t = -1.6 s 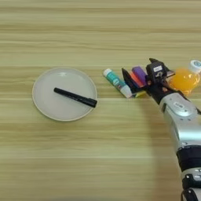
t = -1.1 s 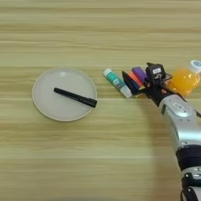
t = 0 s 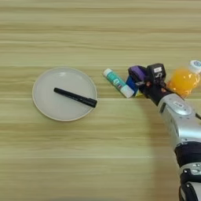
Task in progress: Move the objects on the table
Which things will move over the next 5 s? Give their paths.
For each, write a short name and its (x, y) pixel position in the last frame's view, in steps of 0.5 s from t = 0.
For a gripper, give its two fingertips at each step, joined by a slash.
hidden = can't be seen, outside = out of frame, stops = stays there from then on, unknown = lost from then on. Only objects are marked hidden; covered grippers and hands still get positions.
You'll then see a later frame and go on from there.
purple rectangular block: (139, 76) (132, 84) (124, 91) (116, 99) (116, 100) (116, 101) (116, 101) (116, 101) (115, 101) (113, 102) (110, 104)
Rubik's cube: (141, 83) (141, 83) (141, 83) (141, 83) (141, 83) (141, 83) (141, 83) (141, 83) (140, 83) (138, 83) (135, 83)
teal and white glue stick: (118, 83) (118, 83) (118, 83) (118, 83) (118, 83) (118, 83) (118, 83) (118, 83) (118, 83) (115, 84) (111, 84)
black robot gripper: (129, 69)/(138, 66) (121, 77)/(130, 73) (113, 86)/(121, 81) (105, 94)/(113, 89) (110, 85)/(125, 79) (116, 76)/(137, 69) (122, 69)/(148, 62) (125, 73)/(152, 67) (127, 75)/(155, 71) (123, 77)/(150, 73) (120, 79)/(146, 75)

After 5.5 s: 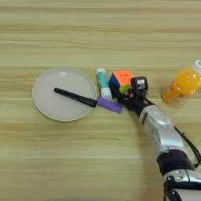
Rubik's cube: (122, 83) (117, 84) stops
teal and white glue stick: (104, 84) (98, 84) stops
orange juice bottle: (184, 84) (184, 84) (184, 84) (184, 84) (184, 84) (184, 84) (182, 84) (172, 79) (156, 72) (141, 64) (139, 62)
black robot gripper: (111, 84)/(133, 78) (105, 79)/(125, 73) (149, 35)/(189, 30) (187, 41)/(199, 40) (180, 55)/(199, 54) (171, 68)/(199, 70) (165, 73)/(196, 76) (155, 70)/(184, 72) (142, 64)/(168, 65) (128, 58)/(151, 58) (126, 62)/(152, 60)

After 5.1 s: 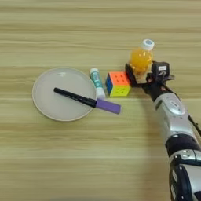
Rubik's cube: (118, 84) (118, 84) (117, 84) (117, 84) (114, 83) (114, 81) (114, 81) (114, 81) (116, 80) (129, 84) (153, 91)
teal and white glue stick: (98, 84) (98, 84) (98, 84) (98, 84) (96, 82) (94, 79) stops
black robot gripper: (126, 63)/(153, 61) (141, 67)/(171, 66) (123, 79)/(150, 74) (105, 91)/(129, 83) (99, 90)/(125, 84) (99, 83)/(126, 79) (97, 77)/(124, 73) (98, 77)/(123, 74) (102, 77)/(126, 73) (116, 82)/(139, 76) (139, 87)/(163, 84)

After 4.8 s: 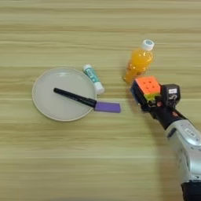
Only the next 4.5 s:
Rubik's cube: (146, 90) (163, 91) (167, 89) (169, 88) stops
black robot gripper: (132, 87)/(156, 83) (150, 87)/(174, 84) (153, 88)/(178, 87) (162, 75)/(193, 75) (145, 79)/(171, 67) (113, 109)/(132, 89) (104, 114)/(121, 95) (102, 114)/(120, 96) (102, 113)/(118, 97) (103, 110)/(116, 98)

